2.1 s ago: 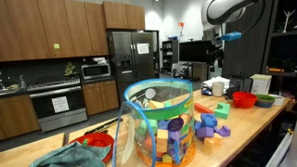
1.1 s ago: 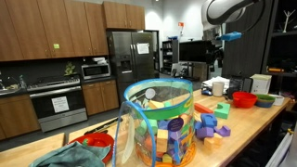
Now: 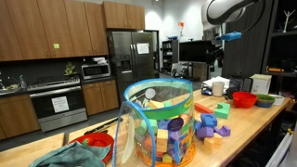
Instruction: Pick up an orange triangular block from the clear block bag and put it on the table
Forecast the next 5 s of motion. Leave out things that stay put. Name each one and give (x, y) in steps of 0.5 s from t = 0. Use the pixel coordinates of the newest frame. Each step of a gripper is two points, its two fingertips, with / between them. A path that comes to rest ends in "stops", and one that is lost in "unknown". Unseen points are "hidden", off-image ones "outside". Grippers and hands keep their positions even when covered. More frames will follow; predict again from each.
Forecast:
gripper: (220, 68)/(213, 72) (213, 58)/(206, 62) (192, 49)/(185, 52) (177, 57)/(171, 60) (174, 61)/(169, 64) (174, 64)/(169, 67) (166, 56)/(162, 57) (160, 60)/(159, 58) (165, 80)/(166, 79) (166, 80)/(166, 79) (163, 79)/(165, 79)

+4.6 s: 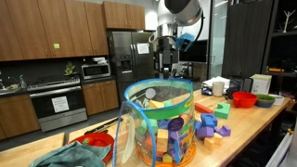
gripper: (166, 80)/(166, 79) (162, 79)/(164, 79) (158, 84)/(162, 84) (150, 92)/(154, 96) (158, 96)/(164, 102) (160, 96)/(167, 102) (160, 96)/(167, 102) (160, 96)/(167, 102) (160, 99)/(167, 106) (158, 111)/(166, 119) (156, 113)/(166, 122)

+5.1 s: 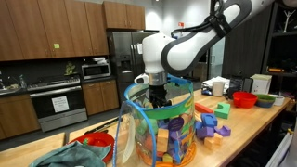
orange triangular block: hidden hidden hidden (155, 107) (154, 99) (153, 88) (155, 78) (166, 103) stops
gripper: (156, 112)/(166, 121) (158, 113)/(166, 120) (159, 113)/(163, 118) (158, 111)/(162, 115) (154, 101)/(158, 104) (151, 85)/(154, 88) (158, 76)/(161, 78) (161, 61)/(164, 63) (166, 54)/(169, 56) (163, 58)/(169, 61) (155, 72)/(164, 76)

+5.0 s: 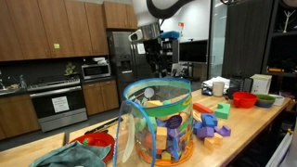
orange triangular block: (167, 105) (167, 105) (167, 105) (167, 105) (167, 105) (167, 109) (166, 113) (166, 115) (165, 116) (162, 109) (159, 102)
gripper: (155, 72)/(164, 76) (154, 76)/(163, 80) (160, 93)/(170, 98) (166, 97)/(176, 103) (168, 100)/(178, 109) (168, 100)/(178, 110) (168, 101)/(178, 111) (167, 104)/(177, 116) (169, 107)/(177, 117) (171, 110)/(175, 115) (169, 106)/(174, 111)

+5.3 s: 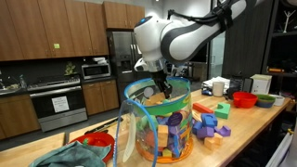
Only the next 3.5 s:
orange triangular block: (157, 98) (155, 77) (159, 62) (173, 57) (180, 76) (177, 93) (175, 96) (175, 99)
gripper: (164, 96)/(169, 100) (160, 76)/(164, 79) (160, 59)/(165, 61) (174, 50)/(178, 53) (199, 71)/(203, 74) (182, 87)/(186, 92) (179, 90)/(181, 93) (176, 89)/(181, 94)

